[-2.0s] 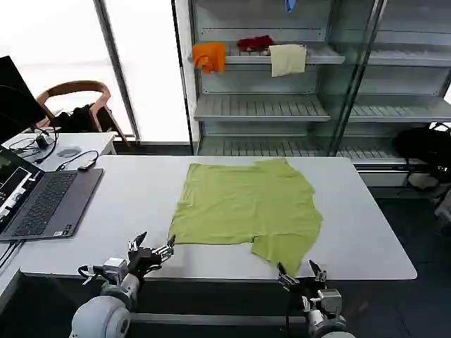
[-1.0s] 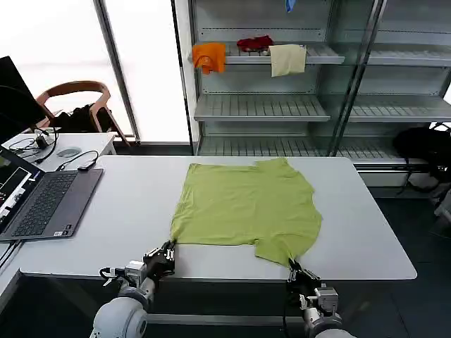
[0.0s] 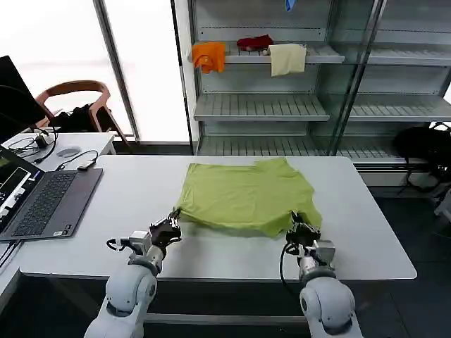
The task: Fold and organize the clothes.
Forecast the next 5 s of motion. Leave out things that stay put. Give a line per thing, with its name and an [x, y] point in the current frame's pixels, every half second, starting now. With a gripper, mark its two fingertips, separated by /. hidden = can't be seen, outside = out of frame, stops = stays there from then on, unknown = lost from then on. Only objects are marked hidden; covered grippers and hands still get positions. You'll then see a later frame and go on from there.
green T-shirt: [249, 197] [248, 193] [247, 192] [247, 192] [247, 192] [247, 192] [246, 193] [242, 199] [229, 217] [221, 230] [220, 231]
robot's left gripper: [179, 206]/[179, 206] [180, 197]/[185, 197] [170, 196]/[192, 197] [171, 201]/[193, 203] [170, 208]/[192, 210] [181, 214]/[181, 214] [181, 214]/[181, 214] [174, 220]/[174, 220] [150, 246]/[153, 246] [127, 260]/[154, 259] [123, 229]/[149, 229]
robot's right gripper: [290, 197]/[290, 197] [274, 184]/[297, 183] [277, 178]/[300, 178] [291, 196]/[314, 195] [307, 211]/[325, 211] [314, 214]/[314, 214] [313, 214]/[313, 214] [311, 221]/[311, 221] [300, 246]/[300, 246] [284, 253]/[311, 250] [276, 211]/[302, 208]

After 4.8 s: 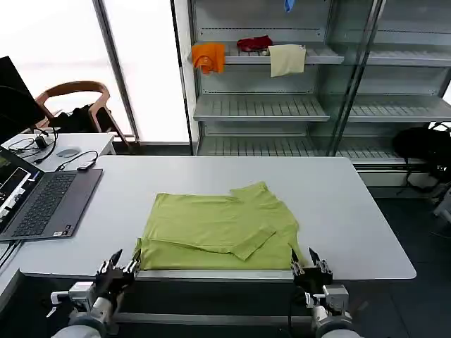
green T-shirt: [220, 231] [220, 231] [220, 231] [220, 231] [220, 231] [220, 231] [219, 232] [219, 234] [218, 237] [218, 244] [219, 246]
robot's left gripper: [118, 247]/[146, 246] [138, 203]/[162, 203] [148, 182]/[169, 184] [149, 187]/[169, 189] [151, 192]/[170, 194] [163, 195]/[163, 195] [165, 196]/[165, 196] [160, 191]/[160, 191] [160, 207]/[160, 207] [163, 224]/[163, 224] [149, 229]/[171, 233]
robot's right gripper: [285, 231]/[312, 228] [264, 191]/[287, 189] [255, 179]/[276, 177] [255, 180]/[275, 178] [253, 181]/[272, 178] [259, 185]/[259, 185] [260, 186]/[260, 186] [261, 184]/[261, 184] [268, 206]/[268, 206] [274, 222]/[274, 222] [269, 229]/[293, 225]

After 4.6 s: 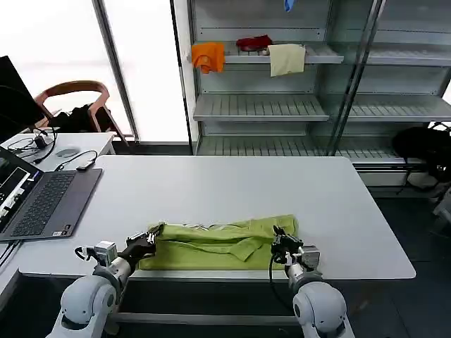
green T-shirt: [218, 246] [219, 246] [219, 246] [220, 246] [220, 246] [221, 245] [211, 243] [187, 238] [162, 234] [169, 236] [172, 238]
robot's left gripper: [161, 225]/[162, 225] [147, 229]/[170, 233] [140, 228]/[164, 230] [135, 238]/[159, 237] [152, 240]/[152, 240] [155, 238]/[155, 238] [139, 227]/[139, 227] [75, 197]/[75, 197] [137, 200]/[137, 200] [188, 219]/[189, 220] [193, 229]/[216, 233]
robot's right gripper: [275, 223]/[275, 223] [271, 229]/[296, 225] [281, 216]/[307, 213] [290, 193]/[317, 193] [297, 189]/[324, 190] [299, 189]/[326, 190] [305, 192]/[332, 193] [305, 195]/[332, 196] [306, 200]/[332, 201] stops

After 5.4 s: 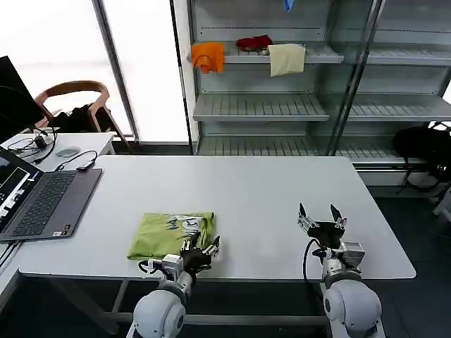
green T-shirt: [172, 238] [172, 238] [172, 238] [172, 238] [172, 238] [174, 238] [164, 236] [111, 213] [105, 212] [153, 221] [158, 223]
robot's left gripper: [199, 233]/[222, 236] [140, 211]/[164, 210] [114, 221]/[137, 218] [124, 228]/[146, 225] [137, 230]/[146, 229] [146, 232]/[146, 232] [138, 226]/[138, 226] [78, 188]/[78, 188] [122, 191]/[122, 192] [175, 201]/[194, 218] [197, 207]/[219, 223]
robot's right gripper: [302, 198]/[329, 199] [304, 197]/[330, 197] [303, 199]/[329, 200] [301, 201]/[327, 202] [303, 201]/[328, 202] [303, 201]/[329, 203] [305, 201]/[331, 203] [305, 203]/[331, 204] [313, 210]/[338, 212] [313, 211]/[338, 212] [274, 209]/[299, 208]

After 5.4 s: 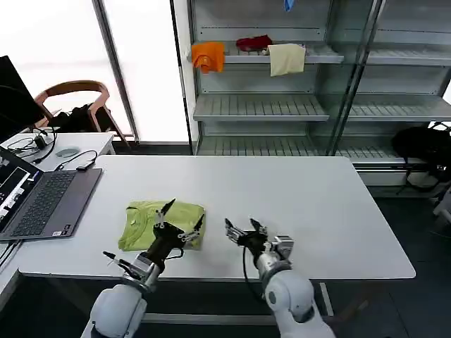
green T-shirt: [163, 225] [163, 225] [169, 225] [175, 224] [182, 224] [199, 225] [217, 226] [231, 227] stops
robot's left gripper: [178, 200]/[203, 213] [152, 204]/[178, 212] [144, 206]/[170, 212] [141, 206]/[168, 211] [142, 208]/[168, 213] [145, 210]/[171, 215] [146, 211]/[171, 217] [147, 213]/[172, 218] [147, 213]/[173, 218] [138, 214]/[163, 218] [133, 213]/[157, 213]
robot's right gripper: [221, 215]/[243, 215] [188, 219]/[206, 220] [193, 222]/[193, 222] [197, 220]/[197, 220] [212, 207]/[212, 207] [258, 216]/[258, 216] [261, 214]/[282, 216] [257, 224]/[280, 219] [260, 232]/[283, 224] [300, 216]/[325, 209] [337, 210]/[364, 205]

